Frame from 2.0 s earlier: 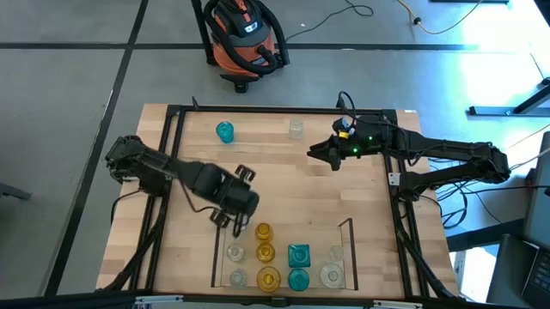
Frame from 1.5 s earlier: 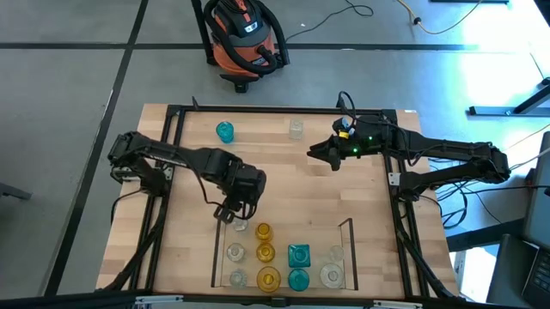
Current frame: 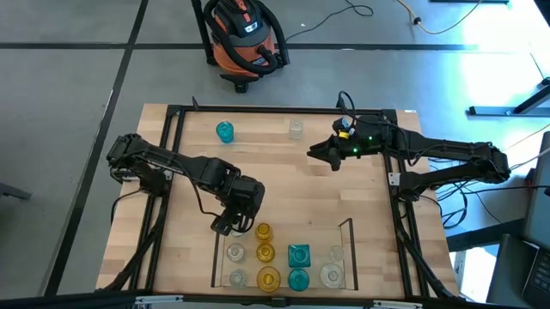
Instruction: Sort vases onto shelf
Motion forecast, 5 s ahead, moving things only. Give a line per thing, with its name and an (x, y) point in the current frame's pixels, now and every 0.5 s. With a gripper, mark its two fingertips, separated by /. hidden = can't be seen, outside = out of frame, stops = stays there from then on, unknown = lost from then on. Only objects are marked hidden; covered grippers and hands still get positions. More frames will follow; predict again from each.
round teal vase: (225, 132) (225, 132) (225, 132) (225, 132) (225, 132) (225, 132) (225, 132) (227, 134) (229, 136) (236, 161) (237, 171)
robot's left gripper: (246, 212)/(242, 221) (248, 202)/(244, 211) (269, 126)/(271, 134) (248, 124)/(251, 129) (237, 121)/(240, 125) (216, 121)/(220, 123) (198, 131)/(204, 131) (205, 128)/(210, 126) (220, 121)/(224, 118) (235, 141)/(239, 139) (238, 147)/(243, 145)
robot's right gripper: (308, 153)/(310, 149) (308, 153)/(310, 149) (308, 153)/(310, 149) (306, 145)/(307, 142) (277, 146)/(279, 141) (231, 127)/(233, 121) (233, 137)/(237, 132) (240, 144)/(244, 138) (246, 143)/(251, 137) (242, 154)/(245, 148) (237, 174)/(238, 167)

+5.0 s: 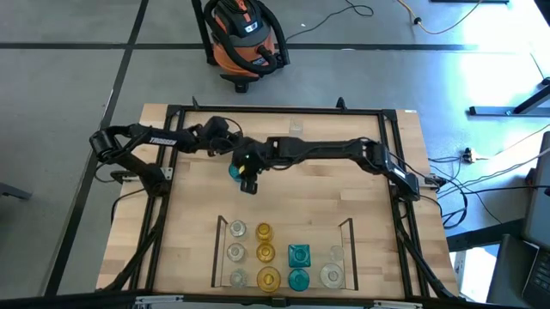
round teal vase: (237, 171) (237, 171) (240, 171) (242, 172) (242, 173) (243, 173) (255, 171) (269, 168) hidden hidden hidden
robot's left gripper: (238, 147)/(243, 145) (237, 149)/(242, 147) (236, 151)/(240, 148) (236, 152)/(241, 150) (236, 152)/(241, 150) (236, 152)/(241, 150) (236, 152)/(241, 150) (236, 153)/(241, 151) (240, 158)/(245, 158) (246, 182)/(250, 184) (245, 184)/(248, 186)
robot's right gripper: (237, 174)/(238, 167) (236, 160)/(239, 153) (238, 165)/(240, 159) (246, 168)/(248, 161) (244, 171)/(244, 170) (248, 171)/(248, 171) (252, 168)/(252, 168) (271, 165)/(271, 165) (288, 179)/(288, 179) (296, 204)/(296, 204) (298, 220)/(298, 220)

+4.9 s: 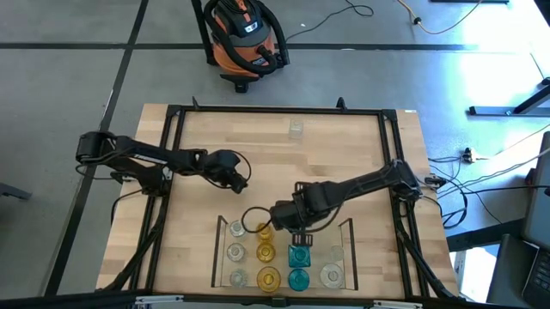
robot's right gripper: (297, 218)/(297, 218) (299, 226)/(299, 226) (299, 230)/(299, 230) (299, 230)/(299, 230) (298, 234)/(299, 229) (301, 233)/(302, 228) (295, 229)/(296, 224) (275, 146)/(278, 142) (293, 112)/(297, 110) (296, 120)/(300, 119) (296, 117)/(301, 117)

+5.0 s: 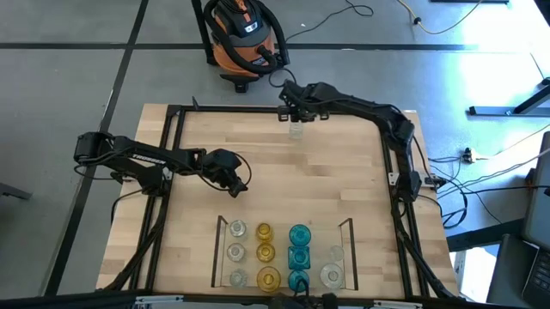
clear square vase: (296, 129) (296, 129) (296, 129) (296, 129) (296, 129) (296, 129) (296, 129) (295, 129) (295, 132) (294, 140) (293, 160)
robot's right gripper: (296, 117)/(301, 117) (297, 119)/(301, 120) (297, 124)/(302, 125) (297, 124)/(301, 125) (296, 124)/(301, 126) (298, 121)/(302, 123) (300, 118)/(304, 121) (298, 125)/(302, 127) (297, 129)/(298, 130) (296, 137)/(296, 137) (297, 158)/(297, 158)

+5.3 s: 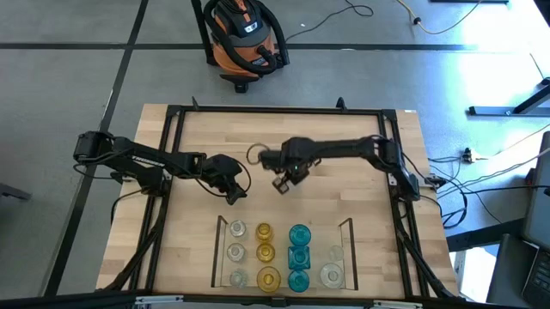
clear square vase: (294, 180) (295, 196) hidden hidden hidden hidden hidden hidden hidden hidden hidden
robot's right gripper: (297, 179)/(297, 179) (304, 192)/(304, 192) (323, 209)/(323, 209) (329, 222)/(329, 222) (335, 216)/(335, 216) (333, 221)/(333, 221) (329, 228)/(329, 228) (330, 230)/(330, 230) (330, 232)/(330, 232) stops

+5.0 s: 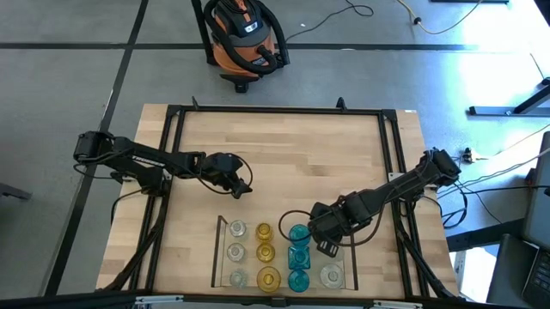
robot's left gripper: (250, 187)/(252, 190) (261, 187)/(260, 189) (239, 143)/(235, 147) (221, 113)/(219, 118) (197, 126)/(194, 131) (217, 148)/(216, 152) (225, 164)/(225, 168) (224, 180)/(225, 185) stops
robot's right gripper: (328, 234)/(331, 229) (312, 206)/(315, 201) (296, 156)/(297, 154) (369, 130)/(369, 129) (391, 128)/(391, 128) (363, 147)/(363, 147) (351, 157)/(351, 157) (344, 171)/(344, 171) stops

